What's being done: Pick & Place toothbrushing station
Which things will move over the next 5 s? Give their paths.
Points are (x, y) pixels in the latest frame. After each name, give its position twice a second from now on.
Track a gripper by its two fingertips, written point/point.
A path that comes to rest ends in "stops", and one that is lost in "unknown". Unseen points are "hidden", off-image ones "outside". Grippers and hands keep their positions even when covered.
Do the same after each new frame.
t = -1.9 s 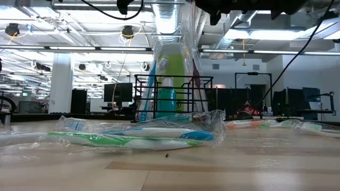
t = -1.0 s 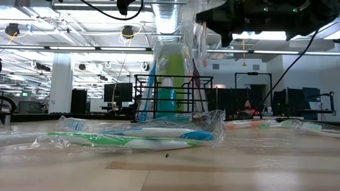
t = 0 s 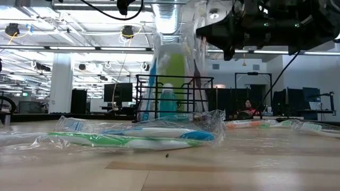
wrapped pale pink and white toothbrush: (200, 40) (199, 52) (199, 64) (199, 71) (200, 71) (201, 72) (202, 72) stops
robot's right gripper: (197, 34)/(196, 35) (192, 48)/(192, 49) (190, 61)/(190, 62) (192, 69)/(191, 71) (192, 69)/(191, 72) (201, 61)/(201, 65) (217, 68)/(216, 71) (239, 91)/(239, 93) (258, 104)/(258, 104) (262, 111)/(262, 110) (262, 123)/(260, 121)

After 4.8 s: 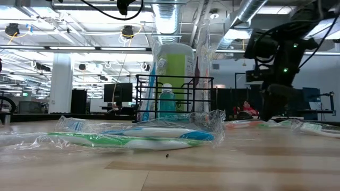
wrapped orange and white toothbrush: (250, 124) (244, 124) (241, 124) (241, 124) (243, 124) (243, 114) (239, 92) (236, 69) (228, 51) (213, 41) (198, 30)
robot's left gripper: outside outside outside outside outside outside outside outside outside (160, 8)/(159, 2) (172, 11)/(171, 4)
robot's right gripper: (263, 120)/(262, 118) (260, 123)/(258, 121) (254, 118)/(252, 117) (253, 117)/(249, 114) (256, 124)/(253, 121) (256, 123)/(256, 122) (251, 108)/(251, 108) (244, 79)/(244, 79) (241, 47)/(241, 47) (234, 33)/(234, 33) (221, 30)/(221, 30)

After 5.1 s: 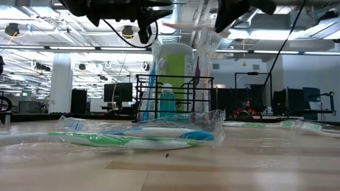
wrapped orange and white toothbrush: (195, 28) (185, 22) (174, 16) (173, 17) (171, 16) (166, 16) (164, 22) (165, 28) (165, 29) (163, 27) (161, 25)
robot's left gripper: (173, 11)/(172, 4) (174, 9)/(173, 2) (172, 14)/(171, 6) (170, 22)/(170, 15) (170, 20)/(169, 12) (170, 19)/(169, 11) (169, 22)/(169, 14) (169, 28)/(169, 20) (169, 30)/(169, 23) (169, 29)/(169, 21) (167, 28)/(167, 27)
robot's right gripper: (217, 32)/(217, 32) (203, 25)/(203, 25) (197, 21)/(197, 21) (196, 21)/(196, 21) (193, 22)/(193, 22) (190, 21)/(190, 21) (183, 30)/(183, 30) (185, 27)/(185, 27) (188, 28)/(188, 28) (183, 27)/(183, 27) (181, 24)/(181, 23)

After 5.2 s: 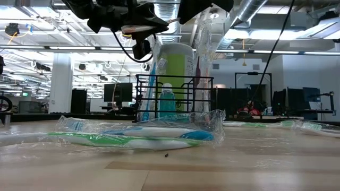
wrapped orange and white toothbrush: (160, 24) (156, 21) (146, 12) (135, 13) (146, 24) (148, 30) (150, 33) (159, 33) (163, 37) (165, 39) (167, 41)
robot's left gripper: (167, 28)/(167, 27) (170, 32)/(170, 32) (162, 10)/(162, 9) (150, 11)/(150, 10) (161, 31)/(161, 30) (161, 35)/(161, 35) (158, 31)/(158, 31) (170, 31)/(170, 31) (178, 39)/(178, 39) (175, 47)/(175, 46) (175, 46)/(175, 45)
robot's right gripper: (182, 24)/(180, 22) (188, 16)/(185, 12) (202, 3)/(200, 3) (211, 5)/(211, 6) (216, 13)/(217, 14) stops

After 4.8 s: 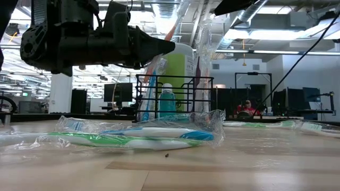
wrapped orange and white toothbrush: (166, 41) (168, 41) (173, 45) (180, 55) (187, 66) (187, 66) (187, 66) (187, 66) (187, 66) (188, 67) (186, 62)
robot's left gripper: (175, 47)/(175, 46) (175, 44)/(175, 42) (175, 45)/(175, 42) (175, 45)/(175, 41) (166, 36)/(167, 35) (176, 43)/(176, 43) (190, 51)/(190, 54) (195, 56)/(196, 61) (197, 62)/(198, 65) stops

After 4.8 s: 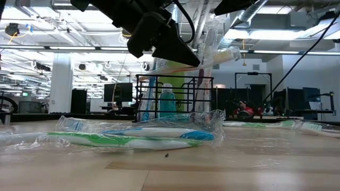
wrapped orange and white toothbrush: (189, 67) (182, 54) (175, 42) (168, 32) (160, 32) (158, 34) (160, 40) (163, 55) (163, 59) (164, 62) (166, 63)
robot's left gripper: (198, 63)/(198, 63) (201, 58)/(201, 58) (203, 41)/(203, 41) (173, 15)/(173, 15) (159, 10)/(159, 10) (167, 16)/(167, 16) (169, 23)/(169, 23) (173, 35)/(173, 35) (174, 42)/(174, 42) (177, 38)/(177, 37) (177, 38)/(178, 35)
robot's right gripper: (216, 13)/(216, 14) (216, 13)/(216, 14) (216, 13)/(216, 14) (216, 13)/(216, 14) (215, 12)/(215, 13) (215, 12)/(215, 14) (213, 16)/(213, 17) (211, 20)/(211, 21) stops

